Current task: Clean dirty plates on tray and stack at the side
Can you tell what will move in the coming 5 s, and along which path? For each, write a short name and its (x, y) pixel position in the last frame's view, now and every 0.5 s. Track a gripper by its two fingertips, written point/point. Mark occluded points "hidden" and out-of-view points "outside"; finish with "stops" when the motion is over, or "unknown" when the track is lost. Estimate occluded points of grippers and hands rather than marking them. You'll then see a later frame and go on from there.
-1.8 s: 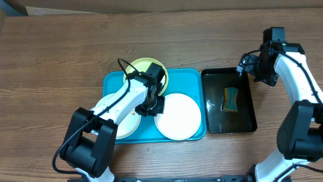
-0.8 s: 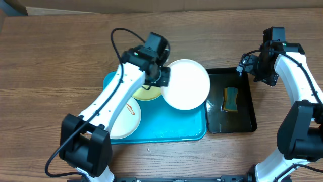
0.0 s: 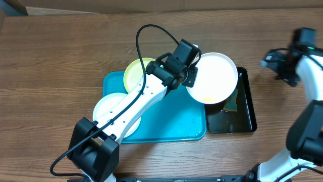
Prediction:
plain white plate: (212, 78) (222, 83) (232, 88) (239, 89) (237, 89) (216, 75) (145, 53) (79, 64) (76, 81) stops
robot's left gripper: (187, 72)/(187, 72) (194, 69)/(194, 70) (208, 78)/(208, 78) (221, 79)/(221, 79) (224, 79)/(224, 80) (199, 68)/(200, 68) (112, 55)/(113, 55) (53, 84)/(53, 84) (62, 93)/(70, 81) (108, 71)/(117, 65) (122, 78)/(130, 76)
robot's right gripper: (265, 65)/(286, 79) (302, 78)/(320, 98) stops

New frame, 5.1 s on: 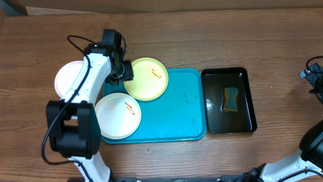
yellow-green plate: (146, 79) (144, 79) (142, 79) (142, 79) (142, 79) (148, 80) (166, 85) (179, 91) (178, 93) (177, 96) (176, 100)
robot's left gripper: (122, 81)/(130, 78) (125, 85)/(130, 83) (118, 73)/(126, 71) (118, 83)/(124, 82) (119, 86)/(123, 85) (125, 86)/(128, 85) (147, 91)/(150, 91) (156, 96)/(161, 96) (155, 100)/(158, 100) (154, 98)/(156, 98) (153, 97)/(154, 97)
robot's right gripper: (303, 78)/(321, 98) (303, 78)/(321, 98) (303, 78)/(321, 98) (303, 78)/(321, 98) (303, 78)/(321, 98) (303, 78)/(320, 98) (303, 78)/(321, 98) (303, 78)/(321, 98) (303, 78)/(321, 98) (310, 68)/outside (285, 70)/(296, 90)

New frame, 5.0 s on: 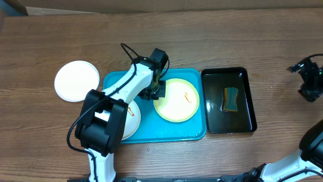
yellow-green plate: (176, 100) (175, 97) (175, 97) (175, 97) (175, 97) (175, 97) (175, 97) (175, 97) (171, 96) stops
robot's left gripper: (153, 97)/(154, 97) (152, 97)/(153, 96) (151, 97)/(153, 97) (151, 97)/(153, 97) (150, 98)/(153, 98) (150, 98)/(153, 98) (150, 98)/(154, 98) (150, 98)/(154, 98) (148, 96)/(148, 96) (144, 93)/(147, 93) (144, 93)/(148, 93)
robot's right gripper: (285, 70)/(296, 90) (243, 84)/(257, 95) (220, 100)/(237, 103) (222, 108)/(235, 109) (220, 102)/(239, 104) (228, 110)/(234, 111) (224, 96)/(244, 100) (223, 97)/(232, 100) (222, 101)/(236, 104) (223, 104)/(236, 108) (224, 104)/(233, 107)

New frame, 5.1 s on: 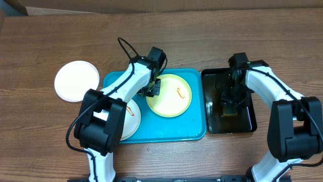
green and yellow sponge: (230, 104) (230, 105) (228, 104) (229, 104) (228, 98) (222, 92) (216, 87) (204, 90) (192, 92) (180, 93) (192, 85)
robot's left gripper: (144, 93)/(148, 93) (143, 93)/(148, 93) (143, 93)/(148, 93) (149, 95)/(149, 95) stops
robot's right gripper: (224, 104)/(233, 107) (222, 103)/(233, 105) (226, 104)/(230, 105) (228, 103)/(228, 103) (227, 97)/(227, 97) (226, 90)/(226, 90) (210, 86)/(210, 86) (187, 84)/(187, 84) (187, 90)/(187, 90) (173, 97)/(173, 97) (194, 84)/(194, 84)

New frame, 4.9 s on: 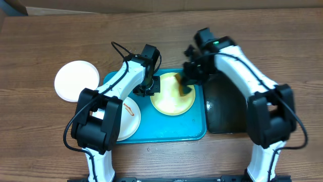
yellow-green plate: (172, 94) (173, 94) (173, 94) (173, 94) (173, 94) (173, 94) (173, 94) (173, 94) (172, 92) (165, 87) (163, 83)
green and yellow sponge: (184, 84) (226, 89) (227, 92) (228, 95) (227, 96) (227, 96) (227, 95) stops
robot's left gripper: (150, 94)/(151, 94) (149, 94)/(152, 93) (149, 93)/(153, 93) (149, 94)/(153, 93) (149, 94)/(153, 93) (149, 94)/(153, 93) (148, 94)/(154, 93) (149, 93)/(154, 92) (152, 93)/(152, 93) (145, 85)/(145, 85) (142, 80)/(142, 80)
robot's right gripper: (184, 84)/(184, 84) (225, 88)/(225, 88) (223, 93)/(233, 94) (222, 97)/(237, 98) (220, 100)/(235, 102) (224, 93)/(231, 94) (227, 88)/(229, 88) (221, 68)/(241, 72) (257, 65)/(280, 76) (268, 63)/(290, 76) (268, 63)/(290, 76)

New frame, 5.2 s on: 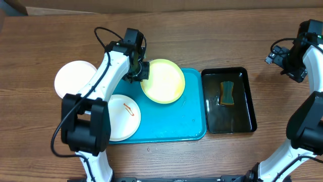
yellow-green plate: (163, 81) (180, 74) (212, 75) (227, 75) (231, 73) (224, 92) (192, 96) (144, 90) (96, 83) (77, 81) (77, 81)
robot's left gripper: (142, 77)/(142, 77) (159, 68)/(159, 68) (191, 66)/(191, 66) (214, 66)/(215, 66) (223, 66)/(223, 66) (213, 83)/(213, 83) (175, 65)/(175, 65) (75, 74)/(75, 74) (56, 92)/(58, 90) (71, 108)/(78, 96) (81, 104)/(93, 94)

